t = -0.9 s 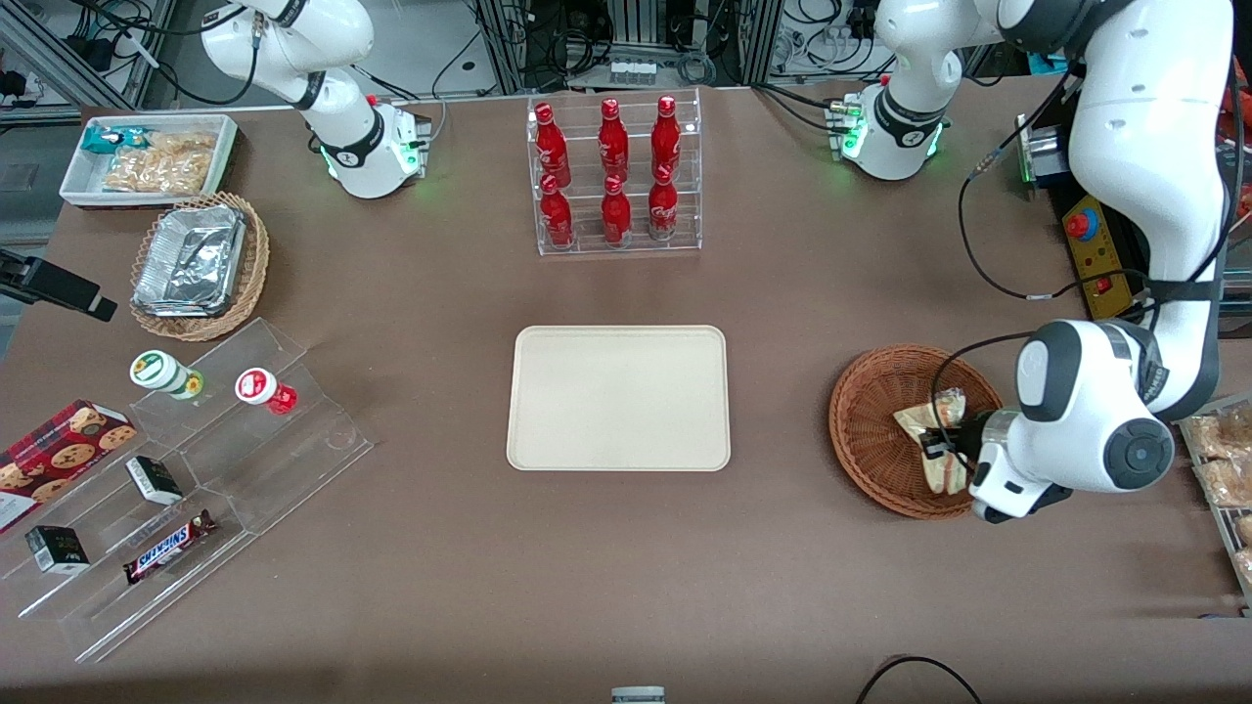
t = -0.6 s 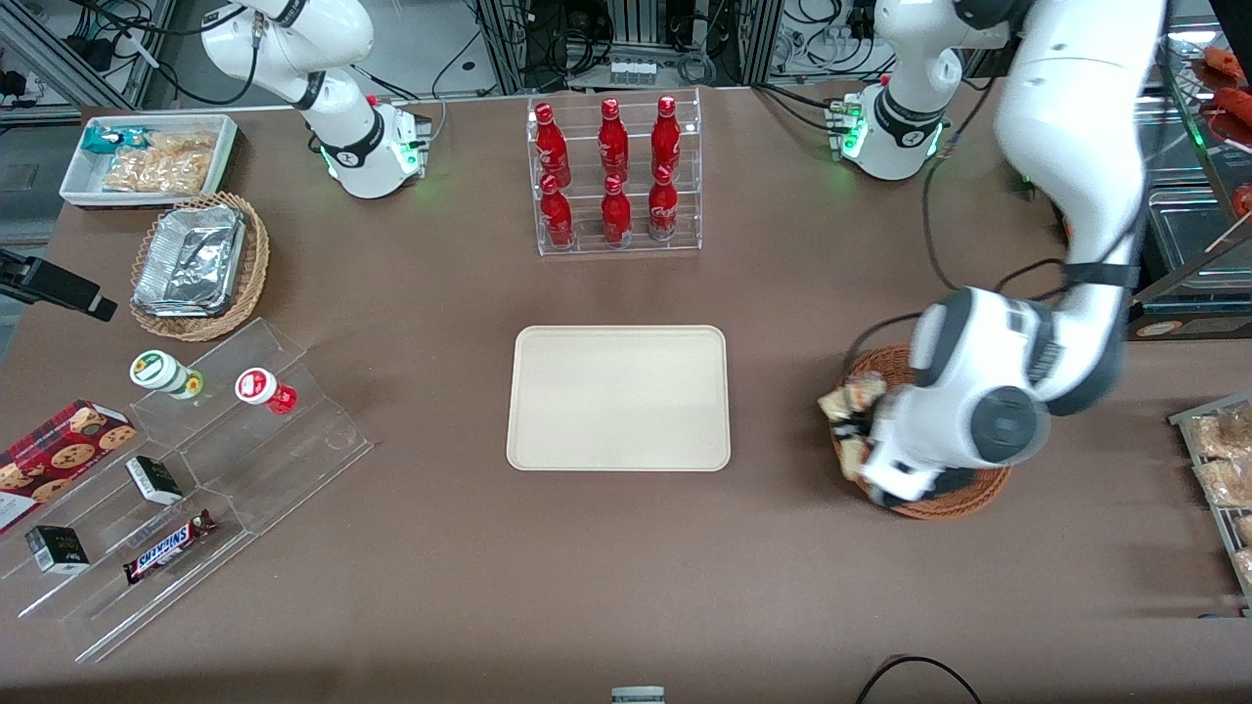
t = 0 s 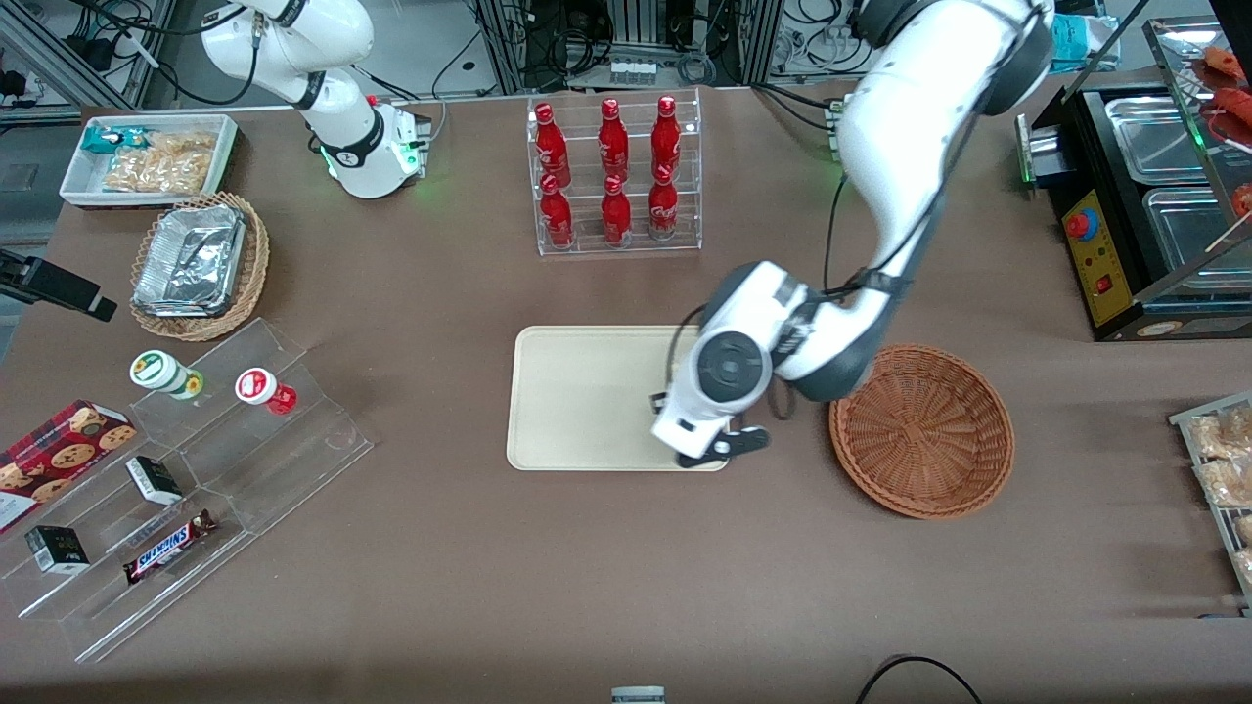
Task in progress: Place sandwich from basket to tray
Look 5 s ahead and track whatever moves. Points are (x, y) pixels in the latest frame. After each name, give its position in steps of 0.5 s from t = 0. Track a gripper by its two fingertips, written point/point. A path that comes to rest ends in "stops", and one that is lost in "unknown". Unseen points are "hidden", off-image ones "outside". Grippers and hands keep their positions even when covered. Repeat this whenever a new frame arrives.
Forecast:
gripper: (686, 401)/(695, 399) (623, 380)/(632, 377) (612, 395)/(639, 387) (632, 440)/(684, 421) (769, 461)/(829, 432) (954, 406)/(1029, 388) (1035, 350)/(1111, 335) (1080, 307)/(1157, 294) (1042, 277)/(1120, 269) (1038, 256)/(1118, 248) (1041, 261)/(1122, 253)

